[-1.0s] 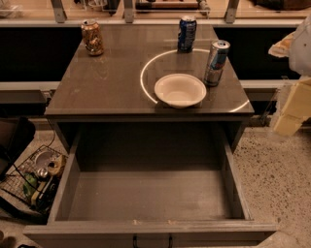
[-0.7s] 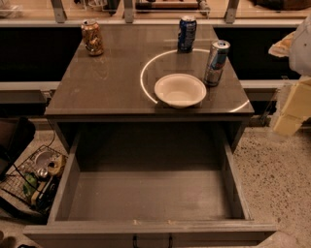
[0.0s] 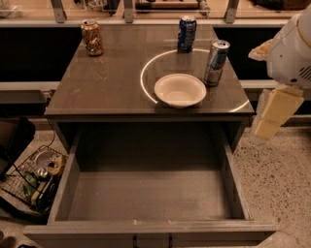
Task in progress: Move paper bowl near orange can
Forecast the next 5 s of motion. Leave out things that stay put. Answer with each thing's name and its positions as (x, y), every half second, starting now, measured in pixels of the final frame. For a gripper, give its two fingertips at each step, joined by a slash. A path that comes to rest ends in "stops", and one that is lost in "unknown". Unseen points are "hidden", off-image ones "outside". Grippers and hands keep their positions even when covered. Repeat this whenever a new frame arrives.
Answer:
white paper bowl: (180, 91) (180, 91) (180, 91) (180, 91) (180, 91) (180, 91) (180, 91) (180, 91) (180, 91) (177, 86) (174, 80)
robot gripper with yellow fingers: (250, 55)/(257, 140) (238, 50)/(246, 134) (226, 44)/(235, 128) (218, 44)/(225, 126) (214, 56)/(216, 132) (209, 58)/(210, 129) (199, 53)/(202, 123) (187, 53)/(193, 120) (175, 63)/(184, 117) (175, 78)/(179, 103) (175, 86)/(177, 94)

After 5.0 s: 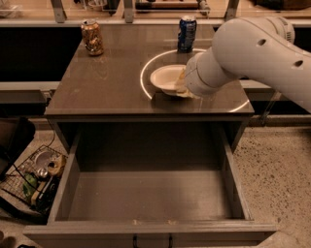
white paper bowl: (174, 80) (174, 80) (175, 71) (171, 56) (157, 47) (142, 38) (131, 28) (125, 28) (123, 39) (121, 44) (121, 46)
robot gripper with yellow fingers: (175, 86)/(177, 94) (175, 87)/(177, 95) (176, 80)/(178, 88) (174, 65)/(177, 73) (162, 54)/(165, 62) (148, 45)/(151, 52) (138, 35)/(141, 42) (131, 35)/(134, 41) (129, 45)/(131, 51) (127, 49)/(129, 55) (125, 51)/(128, 57)

